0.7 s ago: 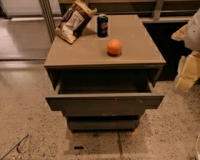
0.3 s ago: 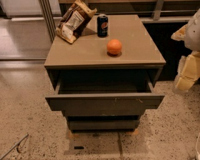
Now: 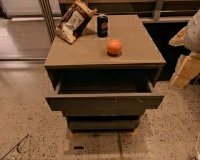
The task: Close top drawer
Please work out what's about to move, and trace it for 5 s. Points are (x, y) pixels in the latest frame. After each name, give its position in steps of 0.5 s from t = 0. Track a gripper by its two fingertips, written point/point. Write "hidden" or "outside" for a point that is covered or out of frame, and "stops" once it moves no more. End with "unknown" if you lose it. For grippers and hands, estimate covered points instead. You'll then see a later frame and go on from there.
gray top drawer: (104, 91) (104, 91) (104, 91) (104, 91) (104, 91) (104, 91) (104, 91) (104, 91) (104, 91) (104, 88) (104, 84)
robot gripper with yellow fingers: (169, 43)/(172, 87) (162, 66)/(162, 83) (152, 83)/(151, 88) (141, 95)/(140, 98) (134, 102)/(133, 104) (132, 107)/(131, 110) (131, 109)/(131, 111) (130, 108)/(130, 110) (127, 104)/(127, 107) (127, 99)/(127, 102) (126, 93)/(126, 95)

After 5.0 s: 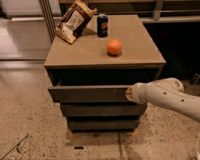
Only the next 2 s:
gray top drawer: (104, 84) (104, 80) stops
robot gripper with yellow fingers: (126, 93)/(126, 95) (124, 89)/(124, 91) (124, 87)/(124, 90) (125, 86)/(125, 89) (125, 86)/(125, 88)

